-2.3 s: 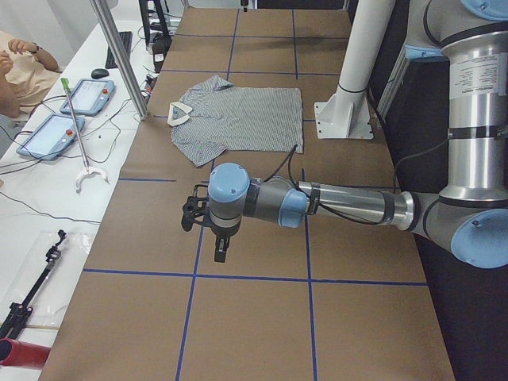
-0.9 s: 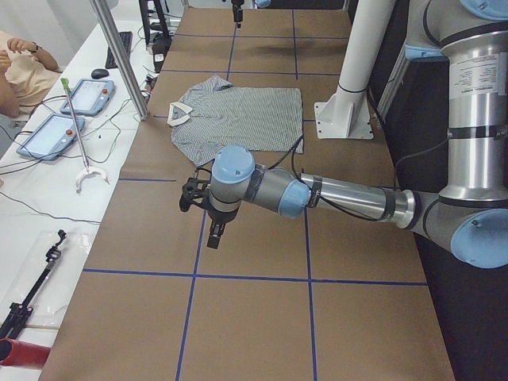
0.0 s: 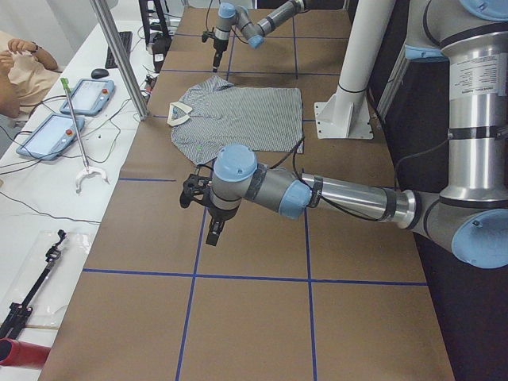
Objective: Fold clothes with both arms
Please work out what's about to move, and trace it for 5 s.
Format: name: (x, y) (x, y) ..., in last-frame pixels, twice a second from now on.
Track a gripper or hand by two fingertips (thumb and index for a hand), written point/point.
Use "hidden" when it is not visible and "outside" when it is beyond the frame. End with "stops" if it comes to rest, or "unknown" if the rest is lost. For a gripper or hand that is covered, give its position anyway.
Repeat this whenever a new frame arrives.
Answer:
human hand on the left: (6, 55)/(13, 54) (12, 54)/(19, 53) (18, 53)/(25, 53) (23, 52)/(30, 53) (10, 55)/(16, 56) (2, 58)/(7, 59) outside (1, 57)/(6, 58) (5, 54)/(11, 55) (12, 52)/(20, 52) (14, 50)/(22, 49)
human hand on the right: (16, 48)/(11, 49) (20, 51)/(15, 51) (25, 54)/(19, 53) (28, 57)/(22, 55) (16, 62)/(10, 59) (6, 65)/(2, 62) (5, 66)/(1, 63) (8, 64)/(2, 62) (13, 55)/(7, 53) (20, 49)/(15, 47) (22, 50)/(17, 47)
robot's left gripper: (212, 241)/(221, 214) (216, 243)/(225, 216) (220, 243)/(229, 216) (223, 244)/(232, 217) (231, 243)/(239, 216) (232, 244)/(240, 217) (232, 244)/(240, 217) (231, 244)/(239, 217) (219, 234)/(226, 206) (197, 198)/(201, 175) (193, 172)/(195, 154)
robot's right gripper: (214, 73)/(217, 67) (214, 76)/(217, 71) (213, 76)/(216, 72) (214, 77)/(216, 73) (215, 76)/(215, 76) (212, 85)/(212, 85) (209, 94)/(209, 94) (207, 95)/(207, 95) (204, 93)/(207, 89) (208, 73)/(212, 68) (213, 64)/(216, 60)

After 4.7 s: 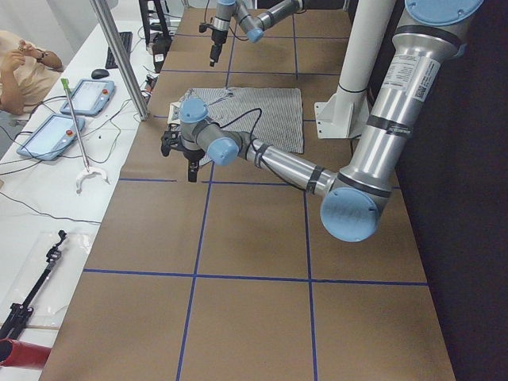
robot's left gripper: (194, 184)/(197, 163) (192, 172)/(194, 155) (193, 170)/(196, 155) (194, 170)/(197, 158) (196, 170)/(198, 161) (198, 164)/(198, 164) (196, 145)/(196, 145) (205, 131)/(205, 131) (202, 128)/(201, 127) (200, 131)/(200, 127) (206, 137)/(204, 125)

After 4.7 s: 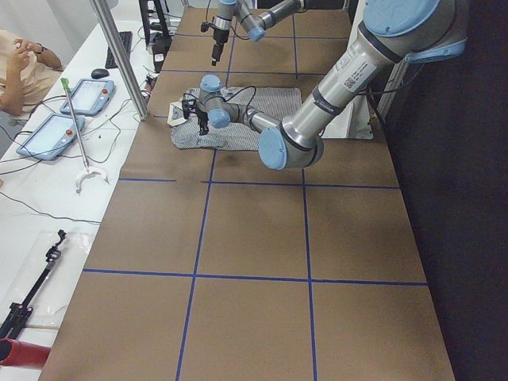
robot's left gripper: (202, 135)/(200, 126) (209, 136)/(207, 124) (214, 137)/(213, 126) (215, 136)/(214, 124) (214, 137)/(214, 125) (213, 136)/(213, 123) (215, 138)/(215, 125) (215, 139)/(215, 126) (220, 137)/(219, 123) (267, 135)/(263, 122) (302, 144)/(296, 133)
robot's right gripper: (213, 66)/(217, 62) (226, 79)/(230, 74) (260, 82)/(264, 77) (279, 84)/(284, 79) (291, 88)/(296, 83) (296, 91)/(300, 86) (296, 91)/(299, 87) (297, 90)/(298, 89) (297, 88)/(297, 88) stops

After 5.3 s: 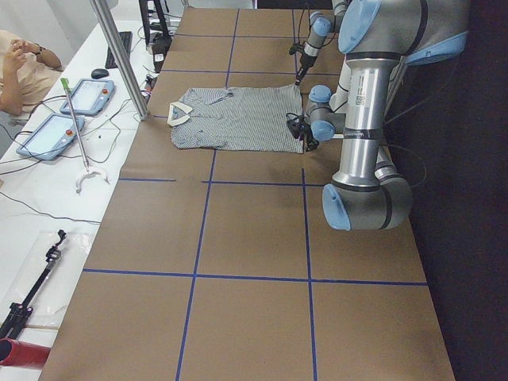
striped polo shirt: (237, 119) (237, 119) (237, 119) (237, 118) (237, 117) (237, 116) (235, 117) (232, 118) (229, 119) (226, 119) (223, 118)
robot's left gripper: (307, 150)/(301, 140) (308, 155)/(302, 146) (306, 156)/(301, 148) (304, 155)/(300, 148) (301, 151)/(301, 150) (301, 141)/(301, 141) (313, 121)/(313, 121) (290, 115)/(290, 115) (233, 126)/(233, 126) (200, 138)/(200, 138) (191, 142)/(191, 141)
robot's right gripper: (296, 85)/(296, 85) (296, 85)/(296, 85) (296, 85)/(296, 85) (296, 85)/(296, 85) (295, 85)/(295, 85) (295, 84)/(295, 84) (305, 72)/(305, 72) (290, 66)/(291, 66) (248, 74)/(248, 74) (220, 75)/(220, 75) (212, 81)/(212, 81)

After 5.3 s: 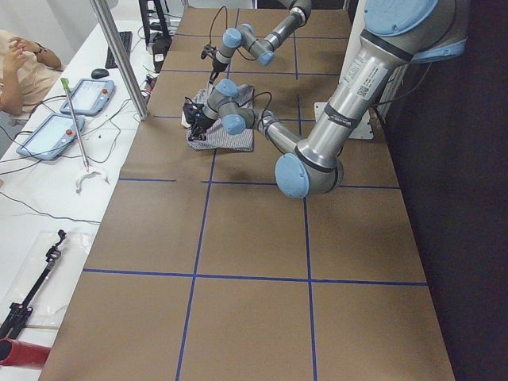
human hand on the right: (16, 47)/(9, 44) (17, 48)/(11, 45) (19, 48)/(13, 46) (19, 48)/(12, 46) (19, 48)/(12, 45) (18, 48)/(12, 45) (15, 47)/(9, 45) (18, 46)/(13, 42) (21, 45)/(17, 40) stops
robot's left gripper: (190, 141)/(190, 141) (189, 145)/(189, 144) (190, 148)/(189, 145) (190, 150)/(189, 145) (191, 152)/(189, 146) (194, 154)/(192, 147) stops
robot's right gripper: (210, 83)/(210, 83) (210, 83)/(210, 83) (210, 84)/(210, 84) (208, 86)/(208, 85) (204, 85)/(206, 82) (233, 85)/(235, 82) (247, 88)/(250, 85) (249, 90)/(252, 87) (249, 90)/(251, 87) stops

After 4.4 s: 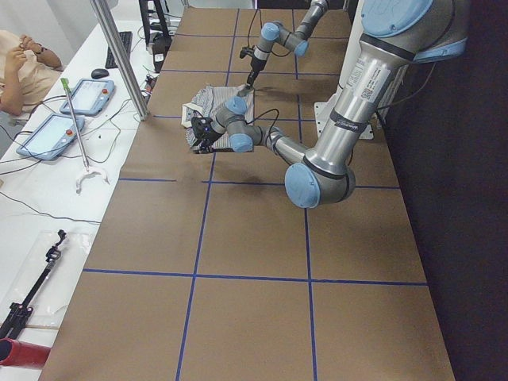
striped polo shirt: (221, 118) (221, 118) (221, 118) (227, 116) (241, 111) (256, 105) (268, 102) (277, 102) (286, 102) stops
robot's left gripper: (197, 154)/(195, 146) (198, 154)/(196, 147) (198, 154)/(196, 147) (198, 154)/(196, 146) (198, 153)/(196, 145) (200, 152)/(197, 143) (207, 140)/(205, 132) (245, 123)/(243, 114) (268, 123)/(267, 115) (268, 128)/(268, 120) (273, 131)/(272, 123)
robot's right gripper: (247, 89)/(250, 86) (245, 88)/(248, 85) (245, 88)/(247, 85) (246, 86)/(246, 86) (255, 80)/(255, 80) (282, 74)/(282, 74) (325, 71)/(325, 71) (313, 67)/(315, 65) (279, 62)/(284, 60) (272, 62)/(276, 60) (271, 62)/(275, 60)

